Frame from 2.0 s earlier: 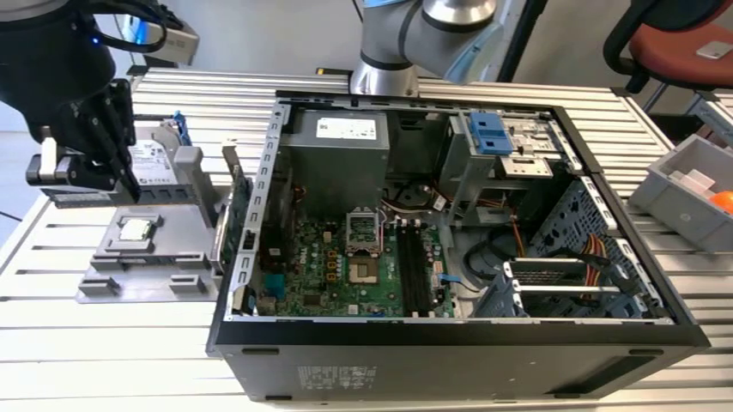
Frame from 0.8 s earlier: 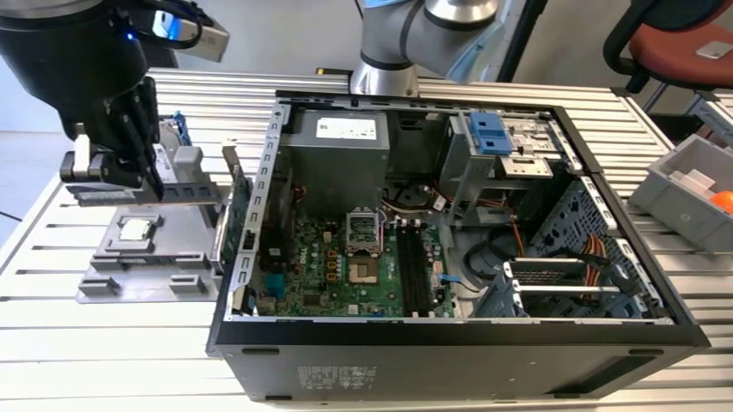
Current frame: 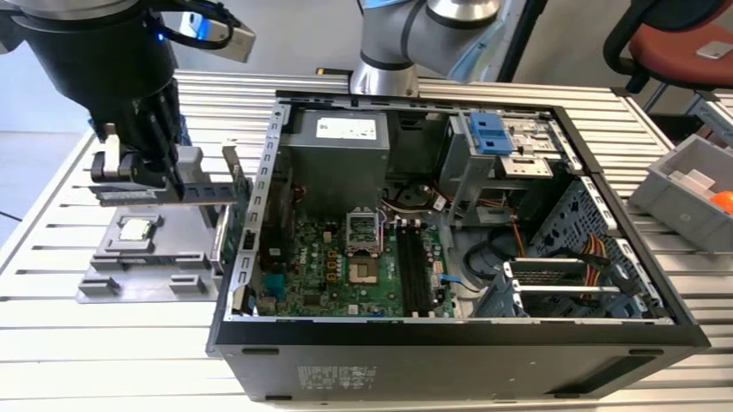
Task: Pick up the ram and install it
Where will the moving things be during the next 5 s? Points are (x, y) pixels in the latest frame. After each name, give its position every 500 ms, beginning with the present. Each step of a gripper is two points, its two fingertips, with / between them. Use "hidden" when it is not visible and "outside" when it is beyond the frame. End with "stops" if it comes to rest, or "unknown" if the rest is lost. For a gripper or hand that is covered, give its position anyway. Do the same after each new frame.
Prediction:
RAM stick: (165, 193) (174, 193) (176, 193) (178, 193) (180, 193) (183, 193) (188, 193) (197, 194) (212, 194) (227, 195) (239, 195)
gripper: (172, 195)/(172, 195) (181, 195)/(181, 195) (184, 195)/(184, 195) (184, 195)/(184, 195) (187, 195)/(187, 195) (190, 195)/(190, 195) (193, 195)/(193, 195) (206, 195)/(206, 195) (223, 195)/(223, 195) (236, 196)/(236, 196) (247, 196)/(247, 196)

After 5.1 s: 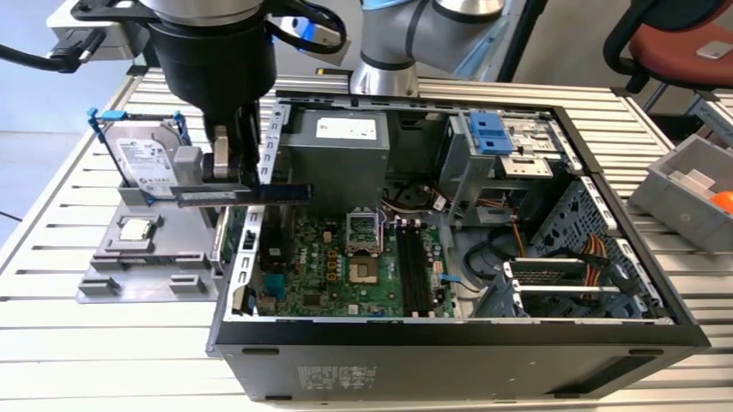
RAM stick: (242, 195) (250, 195) (261, 196) (274, 195) (287, 195) (300, 195) (309, 195) (315, 195) (322, 195) (332, 196) (337, 196)
gripper: (249, 196)/(249, 196) (259, 196)/(259, 196) (275, 196)/(275, 196) (286, 196)/(286, 196) (294, 196)/(294, 196) (304, 196)/(304, 196) (313, 197)/(313, 197) (322, 197)/(322, 197) (331, 197)/(331, 197) (339, 197)/(339, 197) (347, 197)/(347, 197)

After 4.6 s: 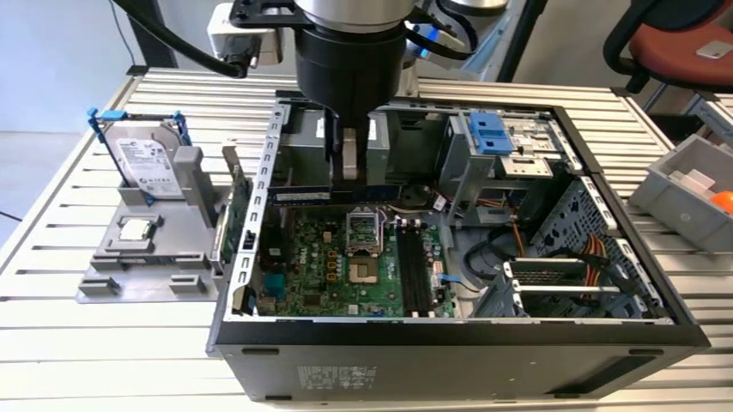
RAM stick: (334, 196) (337, 196) (341, 196) (344, 196) (348, 196) (352, 196) (354, 196) (357, 196) (359, 196) stops
gripper: (341, 197)/(341, 197) (348, 197)/(348, 197) (350, 197)/(350, 197) (351, 197)/(351, 197) (354, 197)/(354, 197) (357, 197)/(357, 197) (359, 197)/(359, 197) (362, 197)/(362, 197) (364, 197)/(364, 197) stops

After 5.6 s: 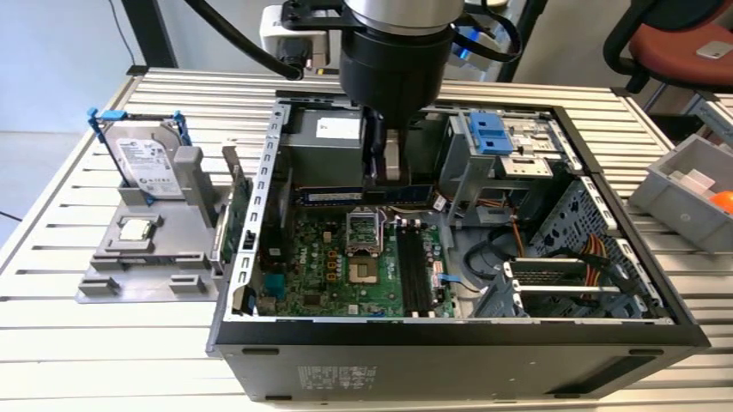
RAM stick: (366, 196) (369, 196) (371, 196) (373, 196) (376, 196) (379, 196) (382, 196) (385, 196) (391, 196) (396, 196) (400, 196)
gripper: (371, 197)/(371, 197) (374, 197)/(374, 197) (377, 197)/(377, 197) (379, 197)/(379, 197) (382, 197)/(382, 197) (384, 197)/(384, 197) (386, 197)/(386, 197) (389, 197)/(389, 197) (396, 198)/(396, 198) (403, 198)/(403, 198) (405, 198)/(405, 198)

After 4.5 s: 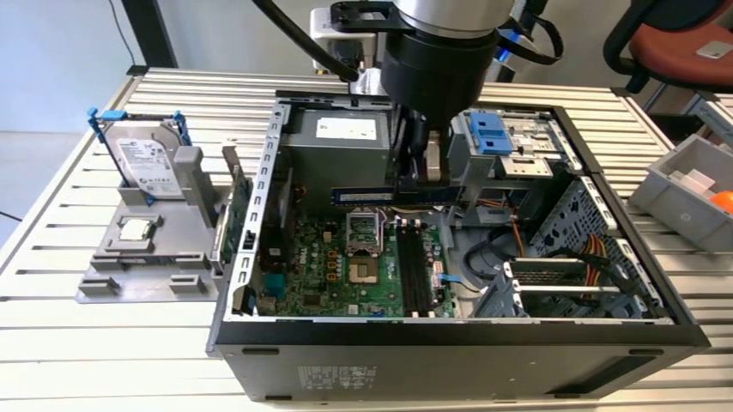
RAM stick: (396, 196) (400, 196) (403, 196) (407, 196) (411, 197) (414, 197) (417, 197) (419, 197) (421, 197) (423, 197) (427, 197)
gripper: (403, 198)/(403, 198) (405, 198)/(405, 198) (408, 198)/(408, 198) (412, 198)/(412, 198) (415, 198)/(415, 198) (417, 198)/(417, 198) (420, 198)/(420, 198) (422, 199)/(422, 199) (424, 199)/(424, 199) stops

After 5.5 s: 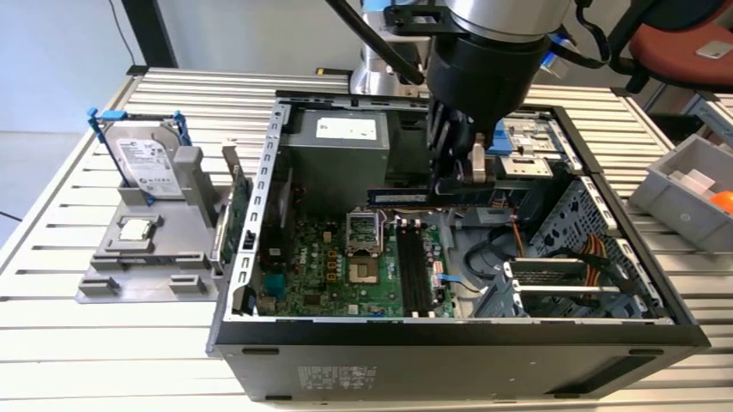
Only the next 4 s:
RAM stick: (433, 197) (437, 197) (437, 197) (438, 195) (440, 194) (444, 190) (448, 186) (452, 183) (454, 183)
gripper: (435, 199)/(435, 199) (438, 200)/(438, 200) (438, 200)/(438, 200) (439, 199)/(439, 199) (440, 196)/(440, 196) (444, 194)/(444, 194) (449, 188)/(449, 188) (455, 186)/(455, 186) (458, 186)/(458, 186)

